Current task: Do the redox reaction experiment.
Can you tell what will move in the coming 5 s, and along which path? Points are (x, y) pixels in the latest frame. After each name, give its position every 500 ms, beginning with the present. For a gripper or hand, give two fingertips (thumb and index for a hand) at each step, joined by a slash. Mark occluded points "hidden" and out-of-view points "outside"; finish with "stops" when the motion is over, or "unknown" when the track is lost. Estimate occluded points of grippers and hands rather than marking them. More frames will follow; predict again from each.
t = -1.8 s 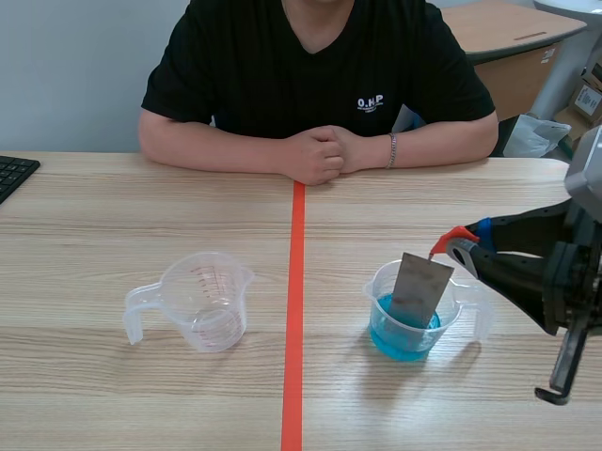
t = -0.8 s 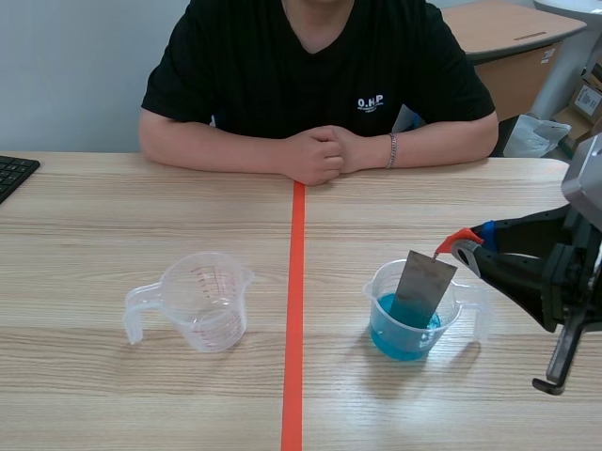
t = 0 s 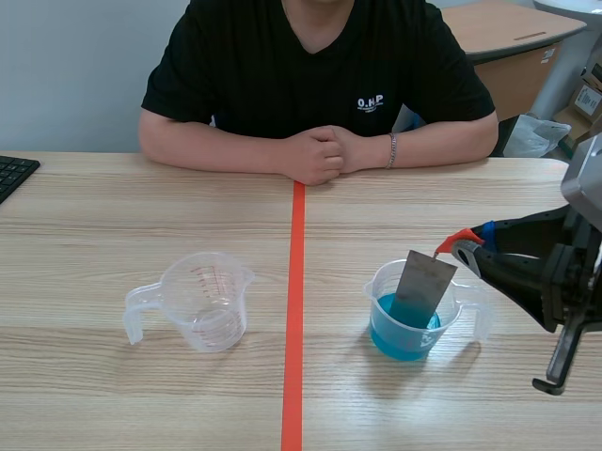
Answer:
metal plate with red clip: (426, 283) (427, 283) (436, 263) (445, 236) (435, 223) (429, 228) (439, 213) stops
robot's left gripper: outside outside outside outside outside outside outside outside outside (67, 397)/(67, 397) (183, 317)/(183, 317)
robot's right gripper: (459, 252)/(460, 249) (459, 252)/(460, 249) (477, 224)/(478, 221) (489, 182)/(490, 180) (478, 163)/(480, 160) (466, 160)/(468, 157) (493, 140)/(495, 137) stops

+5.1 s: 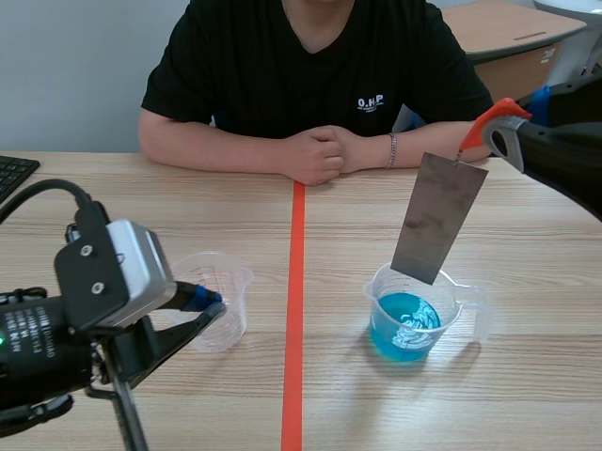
hand on the left: (335, 137)/(341, 152) (335, 137)/(341, 152) (335, 137)/(341, 152) (335, 137)/(341, 152) (335, 137)/(341, 152) (335, 137)/(341, 152) (336, 136)/(345, 147) (337, 133)/(350, 139) (339, 131)/(354, 135) (339, 134)/(350, 145) (340, 135)/(349, 149)
robot's left gripper: (209, 303)/(209, 303) (267, 285)/(267, 285) (323, 269)/(323, 269) (336, 257)/(336, 257) (354, 254)/(354, 254) (357, 252)/(357, 252) (358, 251)/(358, 251) (358, 251)/(358, 251) (328, 261)/(328, 261) (249, 260)/(249, 260) (78, 339)/(78, 339)

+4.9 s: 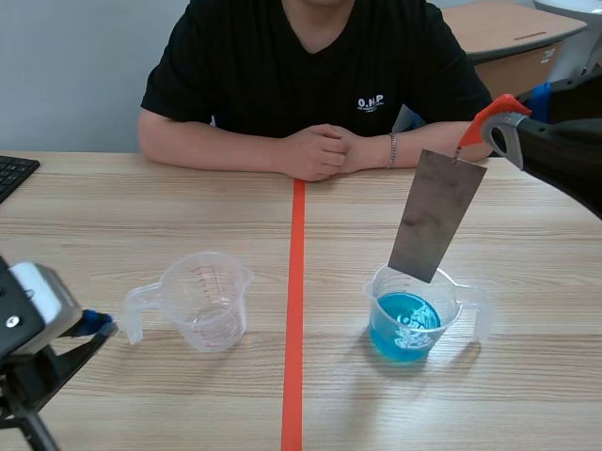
metal plate with red clip: (439, 207) (439, 207) (435, 193) (350, 169) (275, 166) (212, 193) (190, 211) (195, 223) (195, 242) (194, 264) (196, 275)
robot's left gripper: (111, 317)/(111, 317) outside outside outside outside outside outside outside outside outside outside
robot's right gripper: (492, 134)/(494, 131) (492, 134)/(494, 131) (491, 115)/(493, 112) (408, 79)/(410, 76) (288, 77)/(289, 73) (205, 106)/(206, 102) (172, 141)/(173, 137) (186, 155)/(187, 152) (189, 180)/(190, 178) (187, 215)/(188, 213) (186, 225)/(189, 219)

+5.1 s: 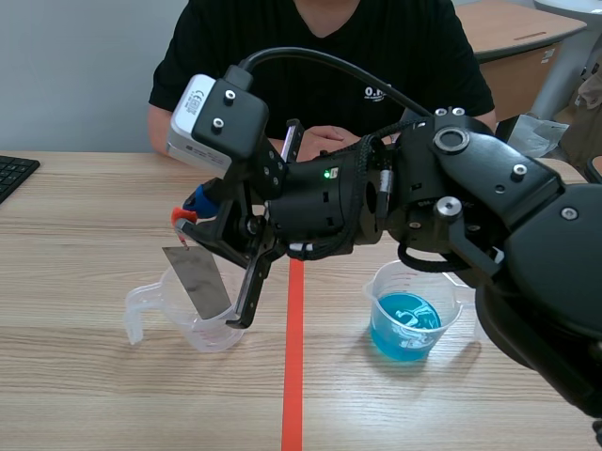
metal plate with red clip: (197, 275) (180, 308) (173, 321) stops
hand on the left: (342, 137)/(348, 149) (343, 138)/(349, 151) (343, 139)/(348, 152) (343, 140)/(346, 152) (342, 140)/(345, 152) (338, 138)/(343, 152) (327, 139)/(334, 153) (284, 146)/(291, 163) (144, 172)/(125, 187) (18, 185)/(0, 184) (17, 182)/(0, 185)
robot's left gripper: outside outside outside outside outside outside/(25, 351) outside/(76, 258) (43, 164)/(155, 221) (52, 134)/(171, 194) stops
robot's right gripper: (184, 230)/(190, 214) (130, 284)/(178, 185) (129, 295)/(184, 187) (270, 211)/(332, 122) (371, 236)/(445, 152) (453, 239)/(540, 173) (450, 234)/(541, 165) (450, 242)/(539, 171) stops

